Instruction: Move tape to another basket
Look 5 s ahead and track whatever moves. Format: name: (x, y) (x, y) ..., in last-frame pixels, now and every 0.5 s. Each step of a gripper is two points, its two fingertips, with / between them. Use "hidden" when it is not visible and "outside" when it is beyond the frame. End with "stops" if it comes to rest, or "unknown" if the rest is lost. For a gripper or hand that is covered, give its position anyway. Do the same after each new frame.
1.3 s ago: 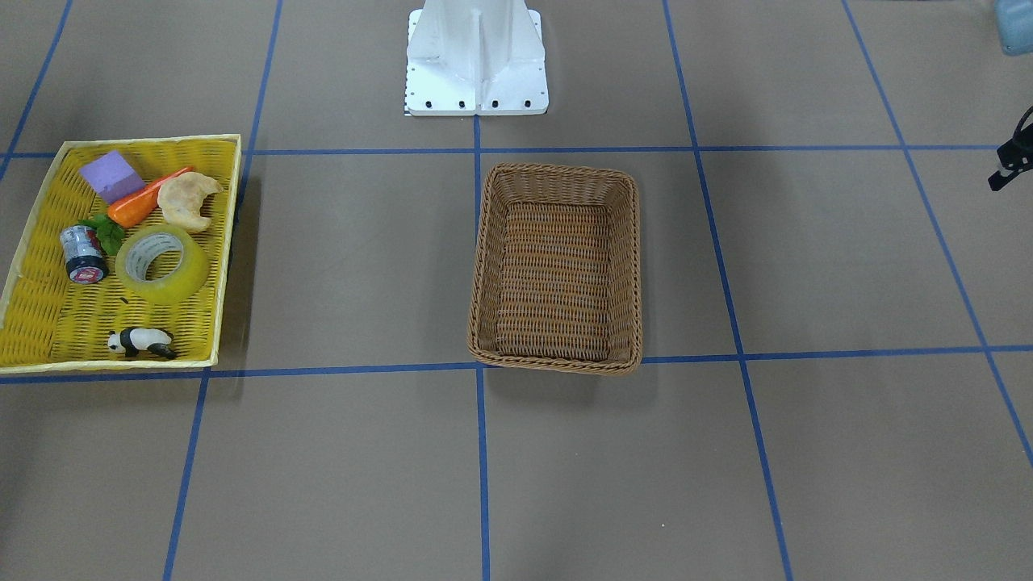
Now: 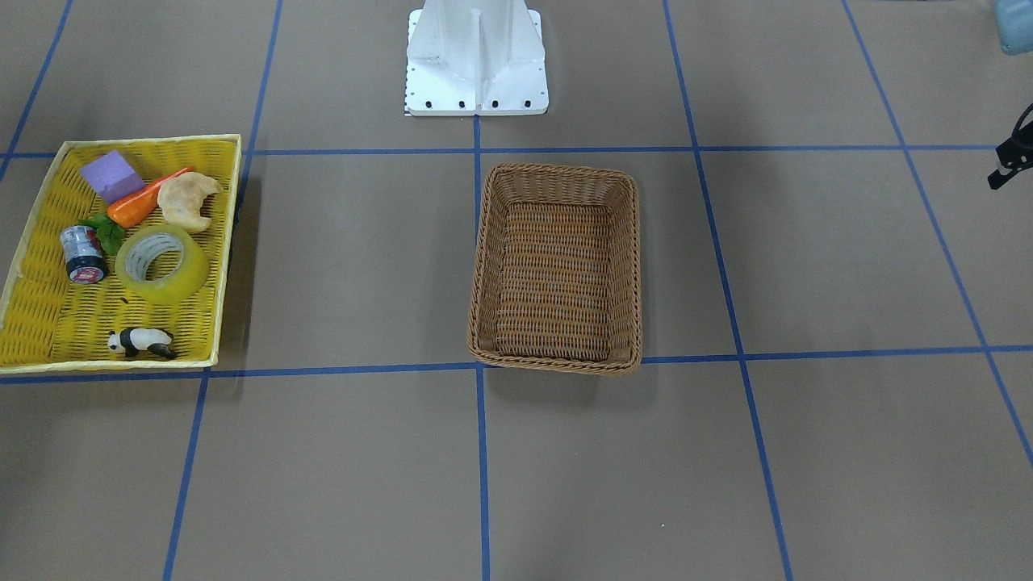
yellow tape roll: (161, 265) (161, 265) (161, 265) (161, 265) (161, 265) (162, 263) (163, 255) (164, 246) (180, 225) (224, 180) (248, 131)
robot's left gripper: outside/(992, 186) outside/(992, 186) outside/(991, 185) outside/(991, 185) outside/(990, 186) outside/(990, 187) outside/(991, 188) outside/(991, 188) outside/(988, 188) (1004, 203)/(953, 177) (953, 204)/(910, 172)
robot's right gripper: outside (20, 226)/outside (30, 230)/outside (104, 249)/(41, 277) (159, 265)/(98, 293) (162, 270)/(111, 295) (157, 271)/(130, 285) (132, 263)/(119, 270) (150, 246)/(139, 252) (202, 202)/(193, 208) (231, 126)/(225, 136)

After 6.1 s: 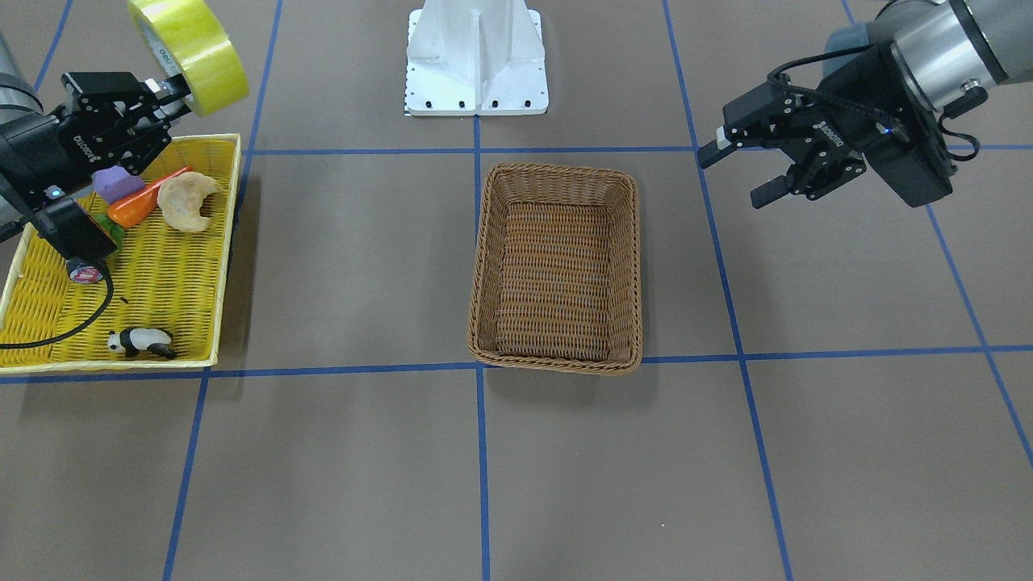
yellow tape roll: (189, 50) (260, 69) (331, 87) (401, 106) (453, 111) (494, 113) (498, 103) (501, 94) (505, 91) (510, 93) (520, 91)
robot's left gripper: (748, 201)/(700, 164) (694, 205)/(655, 174) (600, 183)/(578, 150) (580, 172)/(567, 138) (571, 139)/(567, 105) (546, 112)/(541, 75) (515, 100)/(507, 64) (507, 100)/(500, 67) (505, 94)/(499, 62) (496, 87)/(493, 73) (499, 82)/(497, 73)
robot's right gripper: (193, 82)/(199, 95) (239, 117)/(246, 128) (320, 140)/(325, 150) (397, 135)/(401, 145) (454, 137)/(456, 147) (494, 140)/(496, 150) (506, 137)/(507, 146) (501, 120)/(502, 130) (501, 117)/(502, 127) (503, 118)/(504, 129) (492, 110)/(497, 142)

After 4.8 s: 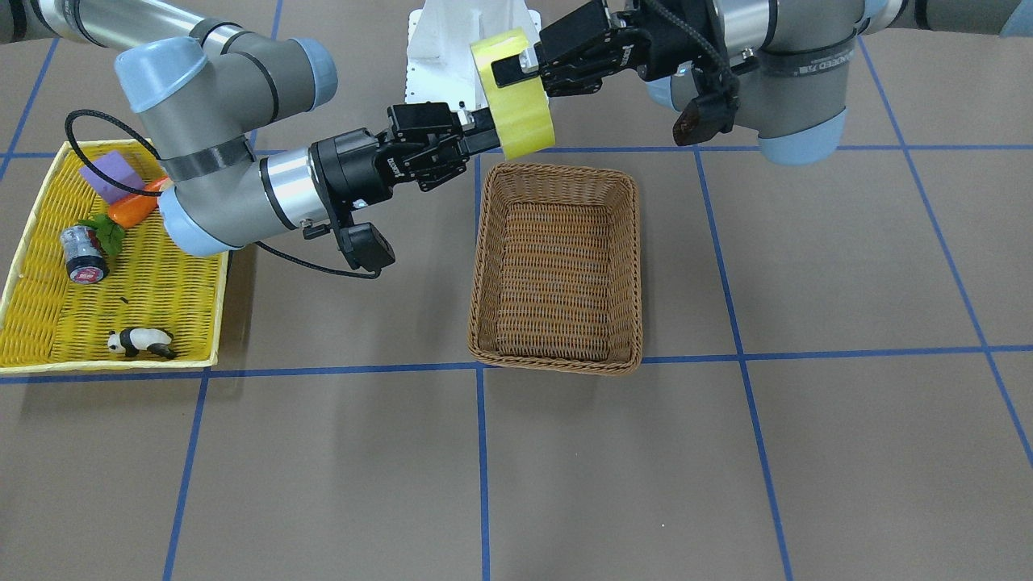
yellow tape roll: (513, 94) (533, 87) (559, 107) (591, 147) (613, 175) (613, 179) (612, 183) (572, 187) (562, 218) (554, 252) (554, 260)
robot's left gripper: (496, 85)/(493, 76) (519, 73)/(518, 64) (578, 136)/(577, 128) (592, 173)/(586, 166) (596, 167)/(588, 163) (599, 171)/(591, 169) (590, 186)/(581, 187) (549, 190)/(539, 194) (532, 239)/(522, 245) (535, 262)/(525, 268) (536, 270)/(526, 276)
robot's right gripper: (499, 114)/(503, 137) (456, 105)/(465, 141) (362, 117)/(371, 171) (288, 137)/(283, 196) (239, 162)/(220, 205) (215, 177)/(178, 201) (161, 197)/(103, 218) (118, 228)/(48, 248) (70, 245)/outside (55, 250)/outside (57, 251)/outside

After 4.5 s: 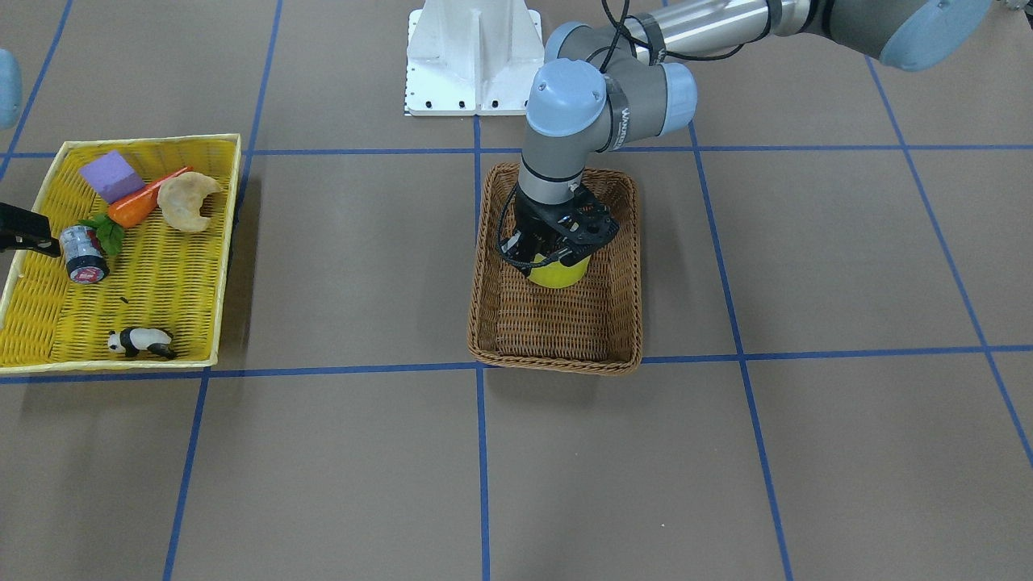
robot's left gripper: (534, 263)/(524, 269) (536, 270)/(527, 276) (547, 266)/(523, 281) (563, 239)/(516, 265) (673, 199)/(612, 212) (892, 251)/(813, 251) outside/(982, 274) outside outside outside outside
robot's right gripper: (55, 250)/outside (57, 251)/outside (61, 250)/outside (63, 250)/outside (54, 247)/outside (24, 251)/outside outside outside outside outside outside

